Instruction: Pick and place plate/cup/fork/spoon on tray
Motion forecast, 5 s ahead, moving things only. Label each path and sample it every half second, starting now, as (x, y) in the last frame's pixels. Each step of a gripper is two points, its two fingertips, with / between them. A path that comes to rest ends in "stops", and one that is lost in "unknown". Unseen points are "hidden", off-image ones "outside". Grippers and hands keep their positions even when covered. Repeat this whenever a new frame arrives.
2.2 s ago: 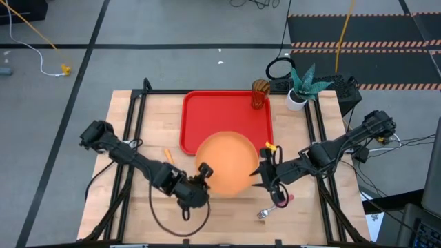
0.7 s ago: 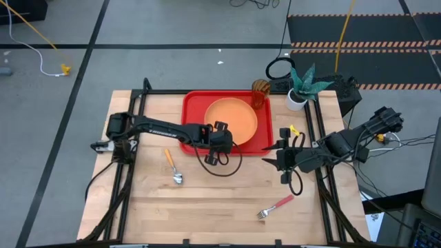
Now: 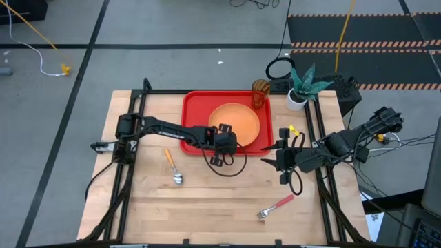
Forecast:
robot's left gripper: (229, 145)/(229, 146) (231, 141)/(230, 144) (231, 139)/(231, 145) (234, 153)/(233, 160) (229, 155)/(230, 161) (229, 164)/(230, 170) (230, 178)/(230, 185) (232, 182)/(232, 189) stops
robot's right gripper: (262, 158)/(262, 149) (262, 158)/(262, 149) (261, 158)/(262, 150) (260, 161)/(261, 153) (260, 177)/(260, 168) (271, 212)/(270, 203) (274, 217)/(272, 209) (278, 211)/(276, 203) (278, 213)/(276, 205) stops

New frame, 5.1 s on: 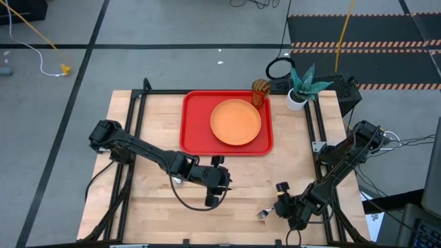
fork with pink handle: (275, 207) (275, 207) (272, 207) (266, 192) (260, 176) (256, 167) (254, 162) stops
robot's left gripper: (232, 182)/(231, 189) (232, 181)/(231, 189) (232, 181)/(231, 189) (232, 182)/(231, 189) (233, 174)/(233, 183) (238, 166)/(240, 182) (243, 157)/(248, 173) (254, 159)/(258, 176) (255, 157)/(258, 170) (255, 162)/(256, 165) (252, 163)/(252, 165)
robot's right gripper: (277, 211)/(275, 206) (276, 210)/(274, 205) (274, 208)/(274, 206) (266, 198)/(266, 196) (259, 175)/(259, 174) (254, 166)/(255, 165) (254, 159)/(255, 158) (252, 160)/(252, 158) (252, 160)/(252, 158) (251, 162)/(251, 160) (250, 167)/(251, 162)

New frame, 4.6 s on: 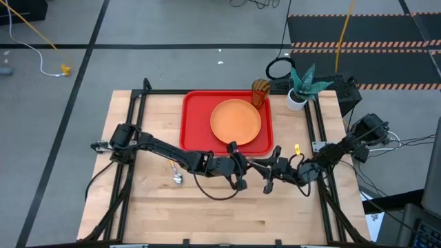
fork with pink handle: (252, 163) (252, 164) (251, 165) (251, 165) (260, 156) (262, 149) (260, 146) (259, 145) (257, 146) (255, 157) (252, 171)
robot's left gripper: (255, 162)/(255, 165) (252, 164)/(252, 166) (254, 169)/(254, 172) (253, 169)/(253, 172) (248, 165)/(250, 174) (253, 146)/(257, 155) (255, 138)/(260, 146) (257, 138)/(262, 146) (259, 142)/(261, 147) (260, 145)/(260, 146) (261, 168)/(261, 169)
robot's right gripper: (251, 162)/(251, 160) (249, 168)/(251, 162) (247, 172)/(249, 162) (247, 166)/(247, 165) (260, 153)/(261, 151) (258, 147)/(260, 145) (257, 142)/(258, 140) (257, 142)/(258, 140) (254, 144)/(255, 142) (253, 147)/(255, 145) (251, 170)/(251, 161)

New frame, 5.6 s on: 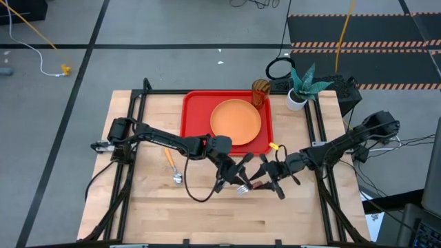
fork with pink handle: (249, 187) (247, 190) (245, 192) (245, 183) (247, 173) (250, 163) (254, 154) (254, 154) (255, 154) (259, 158) (265, 168)
robot's left gripper: (252, 190)/(251, 190) (246, 196)/(246, 196) (247, 194)/(246, 195) (256, 180)/(251, 187) (259, 163)/(255, 172) (257, 152)/(255, 161) (259, 145)/(259, 154) (261, 141)/(261, 151) (263, 142)/(263, 151) (263, 146)/(262, 156) (262, 157)/(258, 167)
robot's right gripper: (253, 187)/(249, 179) (251, 196)/(247, 189) (251, 196)/(249, 194) (249, 188)/(248, 186) (255, 178)/(254, 175) (257, 170)/(257, 167) (259, 164)/(260, 161) (262, 160)/(262, 157) (261, 156)/(261, 155) (268, 162)/(268, 161) (270, 176)/(270, 175)

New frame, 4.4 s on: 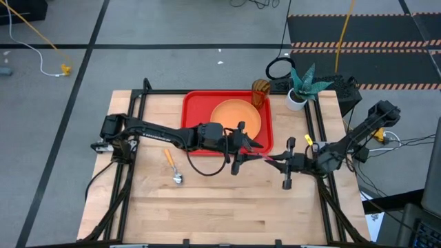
fork with pink handle: (258, 155) (263, 169) (277, 165) (272, 169) (271, 168) (268, 171) (265, 173) (262, 176) (253, 178) stops
robot's left gripper: (263, 146)/(262, 155) (263, 154)/(260, 164) (261, 166)/(256, 176) (266, 160)/(262, 170) (267, 162)/(263, 172) (267, 165)/(262, 175) (267, 169)/(262, 179) (266, 170)/(261, 180) (262, 181)/(255, 190) (260, 184)/(255, 190) (258, 186)/(257, 188)
robot's right gripper: (266, 161)/(266, 160) (269, 173)/(269, 172) (278, 172)/(278, 171) (276, 174)/(275, 174) (273, 174)/(273, 173) (274, 176)/(274, 175) (269, 175)/(268, 174) (266, 179)/(265, 179) (260, 181)/(259, 181) stops

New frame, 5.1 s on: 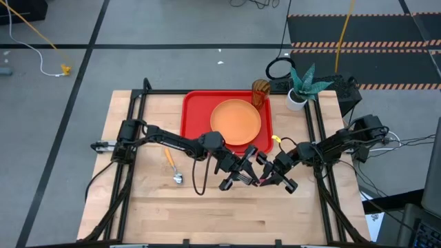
fork with pink handle: (252, 178) (254, 174) (254, 165) (257, 153) (252, 142) hidden (197, 126) (201, 127) (203, 126) (205, 124) (206, 123)
robot's left gripper: (258, 185)/(257, 187) (260, 178)/(258, 179) (261, 170)/(259, 171) (264, 157)/(263, 158) (256, 142)/(256, 143) (226, 128)/(227, 129) (199, 119)/(200, 120) (201, 120)/(202, 120) (203, 117)/(204, 118) stops
robot's right gripper: (259, 183)/(258, 183) (261, 185)/(256, 180) (266, 175)/(259, 167) (262, 166)/(259, 158) (260, 159)/(260, 150) (260, 155)/(260, 147) (261, 153)/(261, 144) (262, 153)/(262, 144) (263, 156)/(262, 147) (264, 159)/(262, 150) (265, 163)/(263, 154)

